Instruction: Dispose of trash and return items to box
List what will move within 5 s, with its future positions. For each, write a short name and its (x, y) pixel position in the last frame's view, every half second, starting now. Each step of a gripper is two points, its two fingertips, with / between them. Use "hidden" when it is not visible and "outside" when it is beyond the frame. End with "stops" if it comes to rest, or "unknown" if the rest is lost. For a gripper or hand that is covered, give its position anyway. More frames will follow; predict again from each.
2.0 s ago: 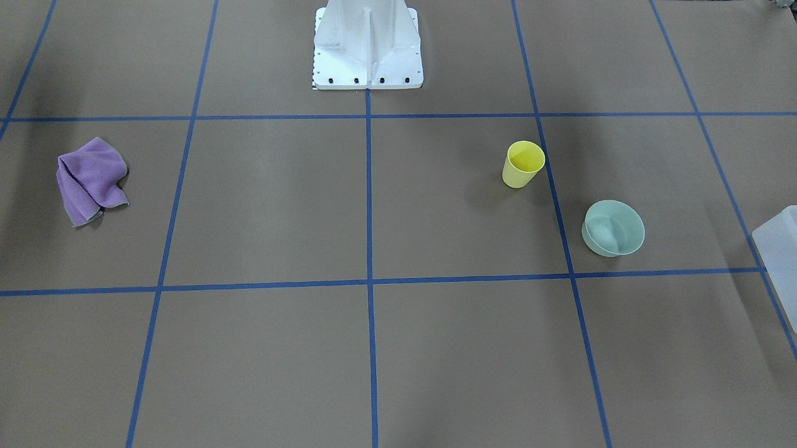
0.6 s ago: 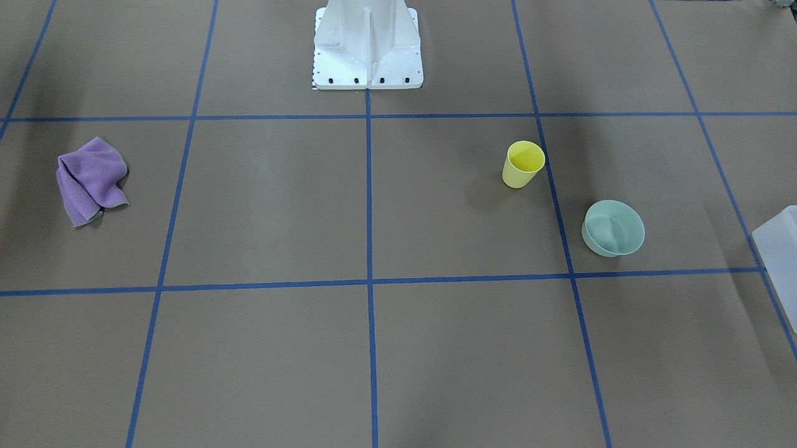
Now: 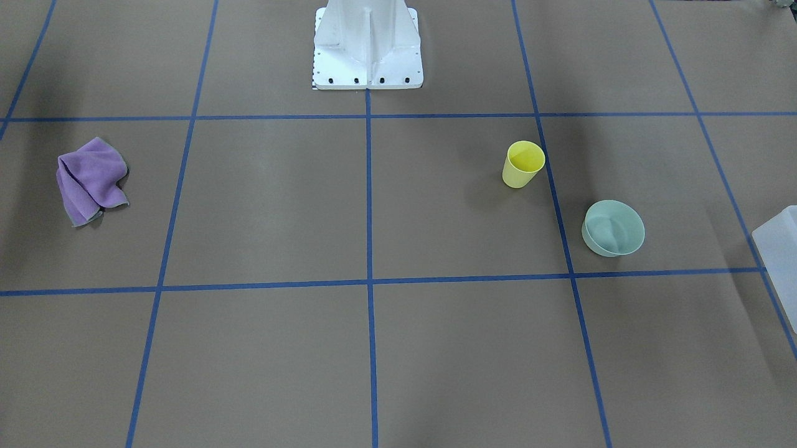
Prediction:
left gripper: outside outside (23, 171)/(17, 153) (61, 169)/(57, 153) (84, 168)/(82, 155) (72, 167)/(72, 162) outside outside outside outside outside
right gripper: outside outside outside outside outside outside outside outside (680, 199)/(684, 182) (649, 218)/(650, 202) (618, 236)/(616, 221)

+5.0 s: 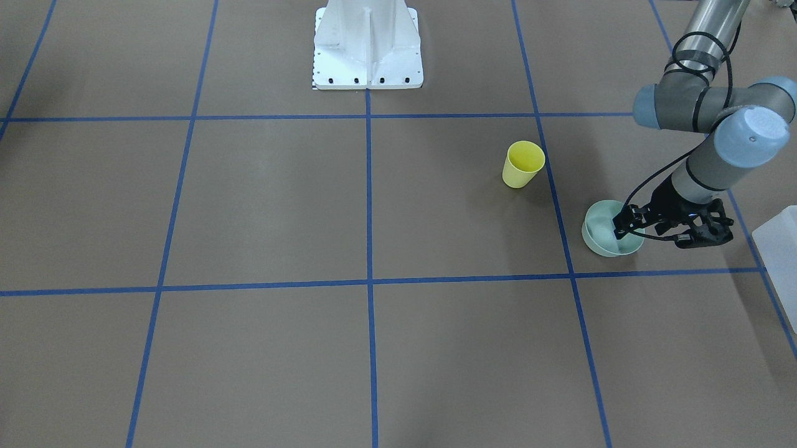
mint green bowl: (613, 229) (624, 227) (636, 225) hidden hidden hidden hidden hidden hidden hidden hidden
right gripper: (618, 236)/(616, 221) (635, 232)/(635, 221) (653, 228)/(653, 221) outside outside outside outside outside outside outside (547, 146)/(545, 131)

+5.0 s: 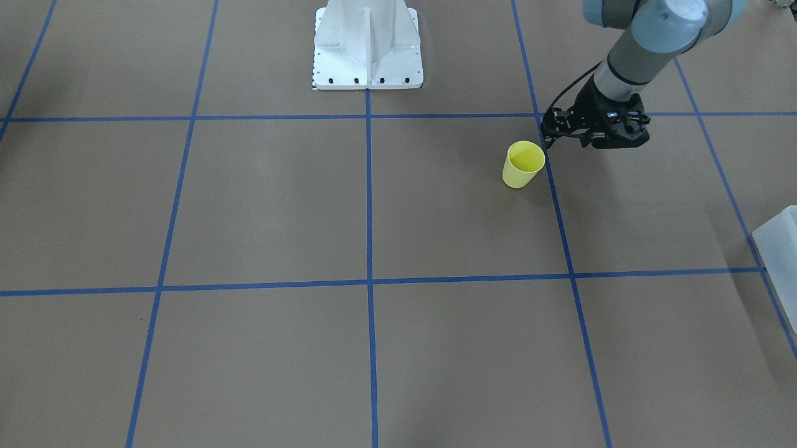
right gripper: (547, 146)/(545, 131) (540, 152)/(538, 138) (534, 159)/(531, 145) (528, 164)/(524, 152) outside outside outside outside outside outside outside

